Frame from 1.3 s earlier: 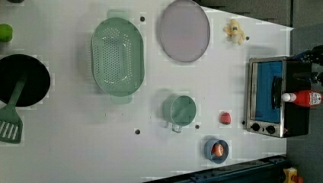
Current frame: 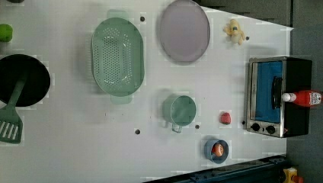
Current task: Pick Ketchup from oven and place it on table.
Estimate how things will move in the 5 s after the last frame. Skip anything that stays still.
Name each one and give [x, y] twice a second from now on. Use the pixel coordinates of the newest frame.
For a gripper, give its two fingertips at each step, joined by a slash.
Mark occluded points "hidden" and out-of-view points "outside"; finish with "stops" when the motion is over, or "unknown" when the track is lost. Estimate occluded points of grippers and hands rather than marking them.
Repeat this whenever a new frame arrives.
red ketchup bottle: [304, 98] [304, 98] [304, 98] [304, 99] [303, 97] [306, 95] hidden hidden hidden [209, 110] [208, 104]
black robot gripper: outside [315, 114]/[314, 91] [313, 115]/[312, 91] [311, 112]/[309, 90] [310, 108]/[308, 90] [311, 105]/[310, 88] outside outside outside [218, 112]/[204, 100] [216, 107]/[204, 93]

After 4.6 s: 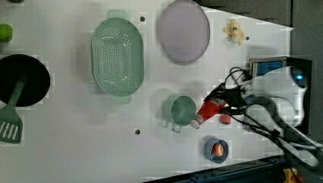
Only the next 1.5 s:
red ketchup bottle: [209, 110] [208, 102] [206, 101] [205, 106]
black robot gripper: [218, 112]/[204, 100] [216, 105]/[204, 91] [229, 97]/[218, 80] [249, 93]/[238, 74]

